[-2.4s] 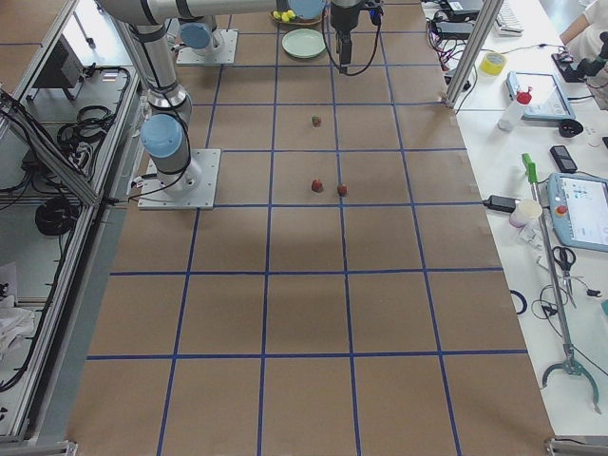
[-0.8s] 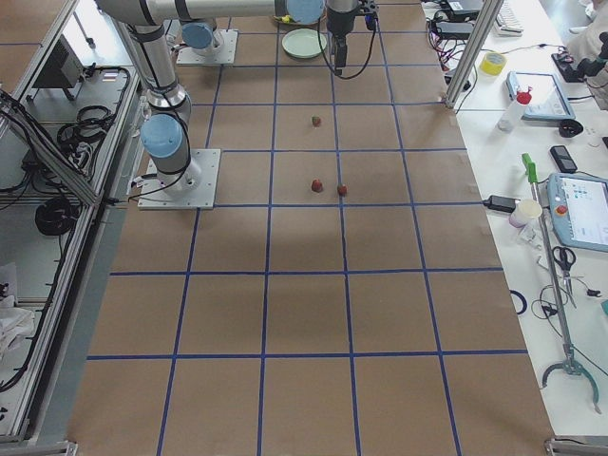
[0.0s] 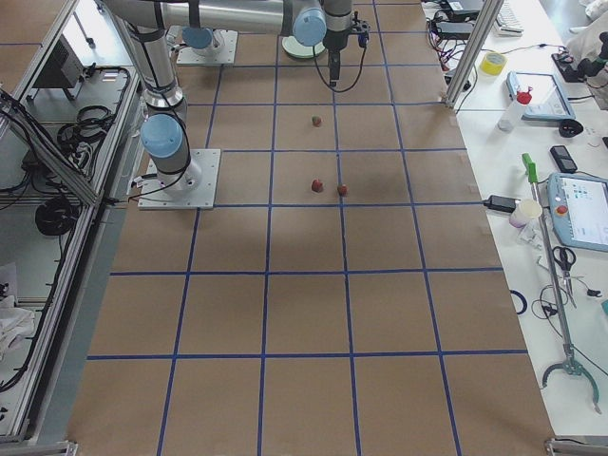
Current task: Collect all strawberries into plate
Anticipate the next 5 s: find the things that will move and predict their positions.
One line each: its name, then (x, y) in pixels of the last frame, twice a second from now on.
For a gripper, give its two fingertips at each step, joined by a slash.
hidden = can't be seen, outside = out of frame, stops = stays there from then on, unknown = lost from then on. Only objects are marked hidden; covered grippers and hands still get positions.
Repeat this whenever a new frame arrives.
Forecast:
red strawberry: (316, 121) (316, 121) (316, 121) (316, 121) (316, 120) (315, 116) (302, 107) (286, 98) hidden hidden hidden
robot's right gripper: (332, 69)/(333, 87) (329, 98)/(328, 115) (317, 113)/(315, 130) (317, 113)/(317, 128) (317, 117)/(317, 126) (316, 117)/(316, 122) (308, 90)/(306, 95) (301, 88)/(297, 99) (308, 78)/(304, 94) (323, 101)/(323, 117) (321, 146)/(321, 164)

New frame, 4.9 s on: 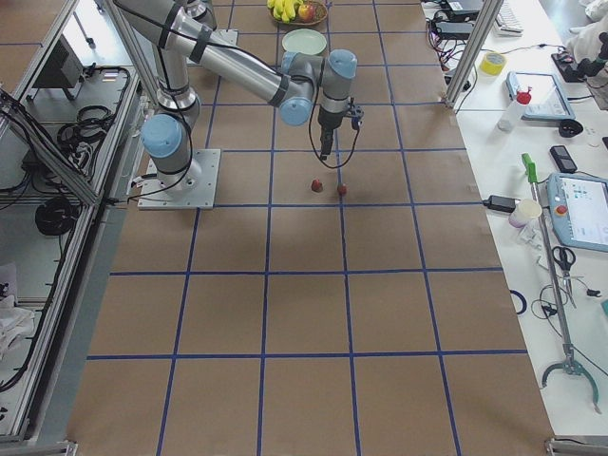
red strawberry: (316, 185) (316, 185) (316, 185) (316, 185) (317, 162) (318, 136) (319, 110) (313, 98) (306, 91) hidden hidden
robot's right gripper: (323, 142)/(323, 159) (314, 164)/(313, 183) (316, 168)/(319, 188) (314, 176)/(317, 194) (313, 182)/(315, 191) (316, 177)/(317, 185) (320, 116)/(320, 122) (310, 88)/(309, 93) (305, 90)/(303, 95) (315, 87)/(314, 102) (335, 142)/(335, 160)

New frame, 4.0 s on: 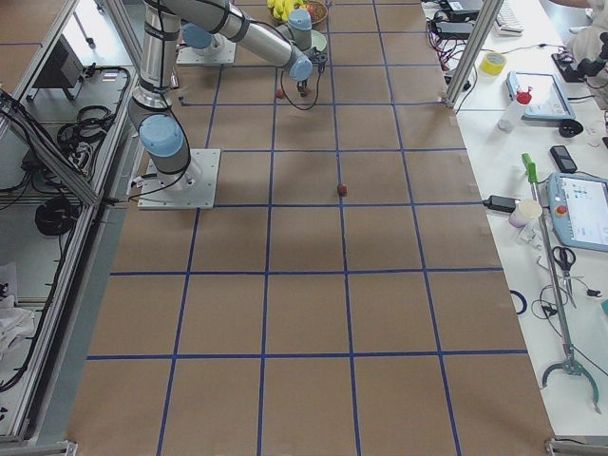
red strawberry: (342, 190) (342, 190) (342, 190) (342, 190) (342, 190) (342, 190) (342, 189) (342, 179) (322, 122) (309, 96) (299, 80)
robot's right gripper: (305, 90)/(303, 95) (313, 85)/(312, 99) (333, 136)/(334, 154) (343, 169)/(340, 187) (345, 175)/(339, 192) (341, 182)/(337, 195) (339, 187)/(336, 194) (339, 180)/(337, 185) (324, 123)/(322, 128) (299, 82)/(296, 87) (298, 79)/(295, 84)

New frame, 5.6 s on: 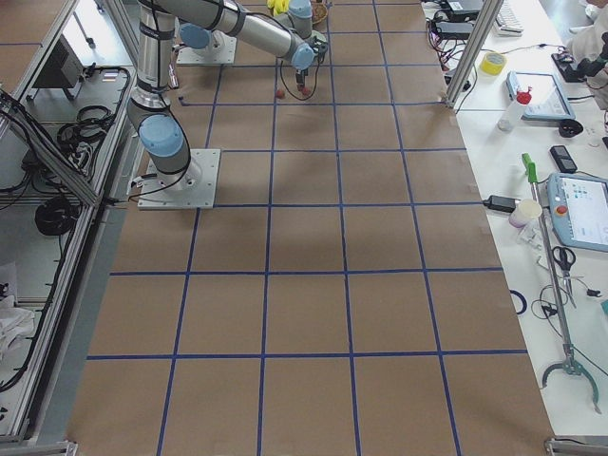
red strawberry: (301, 86) (301, 86) (301, 86) (301, 86) (301, 86) (301, 86) (301, 86) (301, 86) (303, 82) (307, 70) hidden
robot's left gripper: outside/(320, 2) outside/(321, 3) outside/(320, 6) (315, 5)/(315, 18) (305, 39)/(303, 50) (303, 58)/(298, 69) (305, 66)/(298, 76) (307, 74)/(301, 84) (303, 80)/(299, 86) (306, 74)/(304, 77) (318, 37)/(317, 41)
robot's right gripper: (306, 76)/(303, 86) (318, 78)/(317, 95) (332, 76)/(333, 96) (343, 56)/(345, 76) (342, 51)/(345, 71) stops

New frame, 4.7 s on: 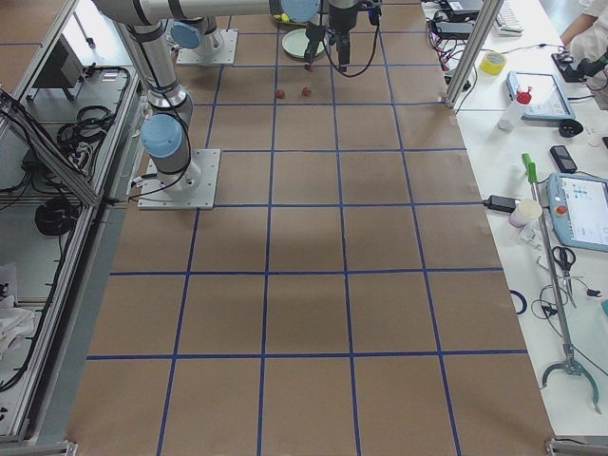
red strawberry: (309, 66) hidden hidden hidden hidden (300, 38) stops
robot's left gripper: (310, 64)/(308, 68) (318, 30)/(318, 34) (313, 25)/(313, 28) (314, 23)/(313, 26) (312, 24)/(311, 30) (314, 19)/(313, 29) (322, 31)/(322, 43) (317, 52)/(319, 64) (313, 68)/(316, 80) (307, 77)/(310, 90) (304, 82)/(307, 93)

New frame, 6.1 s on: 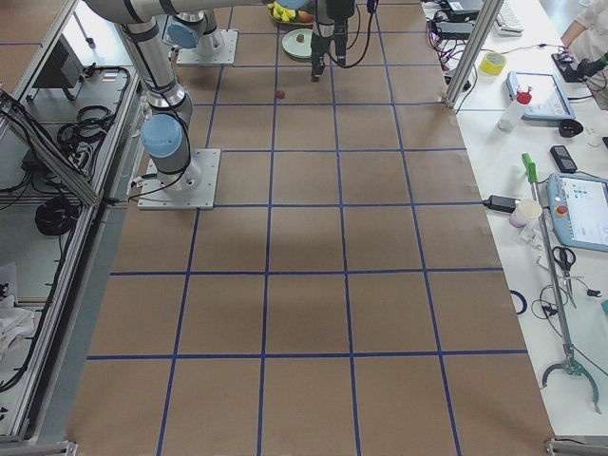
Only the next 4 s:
red strawberry: (314, 78) hidden hidden hidden (306, 43) hidden hidden hidden hidden
robot's left gripper: (314, 77)/(315, 81) (323, 44)/(324, 48) (308, 39)/(309, 42) (312, 33)/(315, 43) (312, 47)/(314, 58) (299, 66)/(299, 79) (289, 78)/(288, 91) (283, 84)/(283, 96) (281, 90)/(281, 96)

